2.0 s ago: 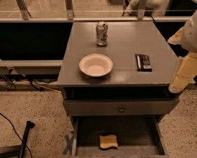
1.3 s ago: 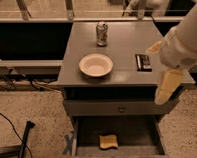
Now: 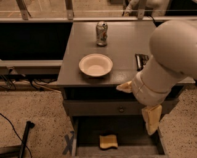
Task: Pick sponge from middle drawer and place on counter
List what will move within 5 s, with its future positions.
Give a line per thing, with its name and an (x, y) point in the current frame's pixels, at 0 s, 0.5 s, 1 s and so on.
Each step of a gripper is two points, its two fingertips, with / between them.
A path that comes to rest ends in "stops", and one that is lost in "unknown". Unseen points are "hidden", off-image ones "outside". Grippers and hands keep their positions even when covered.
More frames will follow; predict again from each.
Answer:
robot gripper with yellow fingers: (117, 88)/(150, 134) (113, 98)/(153, 138) (107, 102)/(151, 138) (100, 110)/(144, 137) (94, 114)/(138, 133) (90, 118)/(133, 134) (83, 127)/(121, 136) (83, 136)/(117, 142) (85, 138)/(119, 143) (87, 140)/(120, 144) (92, 141)/(124, 145)

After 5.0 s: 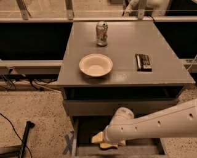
yellow sponge: (108, 142) (108, 142) (108, 142) (108, 142) (108, 142) (108, 142) (108, 142) (108, 142) (108, 142) (107, 143) (104, 145)
robot gripper with yellow fingers: (92, 141)/(124, 145) (93, 142)/(123, 146) (93, 141)/(122, 146) (98, 141)/(121, 147) (104, 142)/(119, 147) (105, 140)/(119, 146) (107, 139)/(118, 144) (109, 140)/(117, 144) (109, 140)/(115, 143) (108, 142)/(112, 144) (107, 145)/(110, 147)

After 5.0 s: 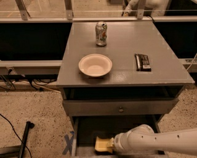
yellow sponge: (104, 145) (108, 142) (112, 135) (115, 130) (118, 129) (121, 121) (123, 113) (128, 106) (134, 95) (141, 85) (151, 77)
robot gripper with yellow fingers: (107, 145)/(110, 147) (112, 143)/(115, 146) (117, 136)/(120, 139) (120, 132)/(123, 136) (123, 131)/(126, 135) (128, 123)/(131, 128) (130, 115)/(133, 120) (136, 106)/(139, 111) (141, 95)/(144, 100) (147, 83)/(151, 87) (160, 74)/(162, 79)

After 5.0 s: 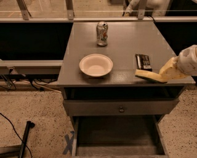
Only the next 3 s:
yellow sponge: (151, 77) (160, 72) (167, 69) (166, 72) (165, 72) (164, 73) (163, 74)
robot gripper with yellow fingers: (160, 74)/(162, 79) (170, 70)/(172, 74) (176, 67)/(178, 72) (175, 70)/(178, 74) (174, 69)/(177, 74) (172, 68)/(177, 74) (167, 65)/(180, 76)

